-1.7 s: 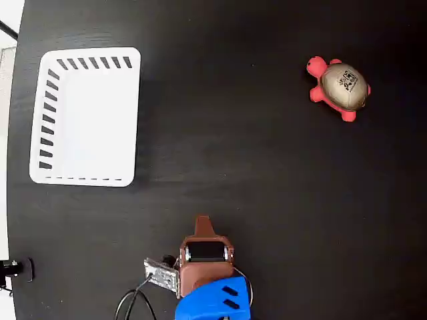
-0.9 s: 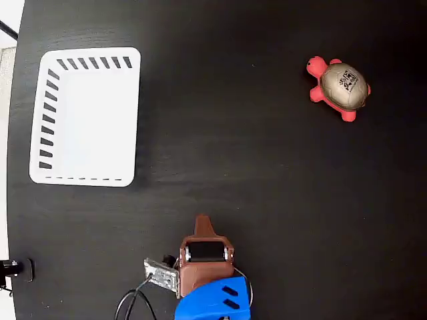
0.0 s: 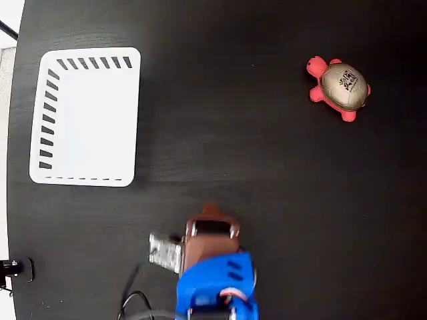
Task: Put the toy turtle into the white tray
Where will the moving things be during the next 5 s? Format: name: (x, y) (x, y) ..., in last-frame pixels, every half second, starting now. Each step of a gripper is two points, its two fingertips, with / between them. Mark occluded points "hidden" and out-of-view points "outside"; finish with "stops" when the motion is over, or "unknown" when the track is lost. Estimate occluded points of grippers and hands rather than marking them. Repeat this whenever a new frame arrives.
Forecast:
red toy turtle with gold shell: (341, 88) (341, 88) (341, 88) (341, 88) (341, 88) (341, 88) (341, 88) (340, 89) (339, 90) (336, 93) (332, 96)
brown robot gripper: (210, 203)/(210, 209) (272, 157)/(270, 164) (334, 111)/(330, 120) (356, 83)/(340, 109) (365, 69)/(334, 112) (364, 66)/(330, 112) (364, 67)/(328, 114) (361, 70)/(324, 114) (358, 72)/(322, 114) (353, 76)/(322, 115) (345, 81)/(322, 116)

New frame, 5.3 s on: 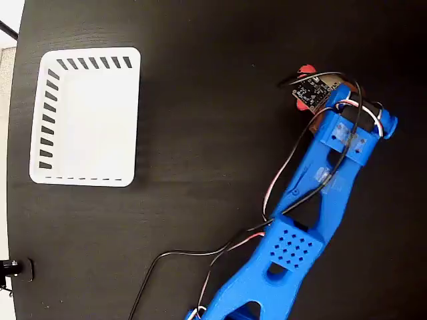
red toy turtle with gold shell: (330, 97) (328, 98) (326, 96) (306, 72) (194, 68) (134, 90) (82, 109) (85, 102) (94, 98) (102, 98) (102, 98)
brown robot gripper: (342, 83)/(321, 116) (338, 85)/(320, 117) (335, 84)/(319, 114) (316, 60)/(302, 93) (201, 54)/(200, 91) (136, 75)/(143, 110) (80, 93)/(93, 125) (83, 87)/(95, 118) (91, 77)/(100, 116) (101, 76)/(103, 119) (113, 90)/(116, 117)

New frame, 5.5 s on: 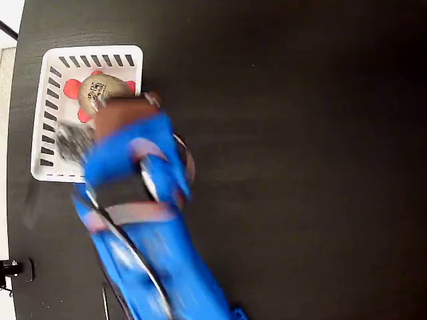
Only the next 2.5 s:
brown robot gripper: (125, 103)/(127, 116) (179, 155)/(180, 163) (195, 195)/(195, 201) (197, 214)/(197, 219) (202, 215)/(202, 219) (202, 215)/(202, 220)

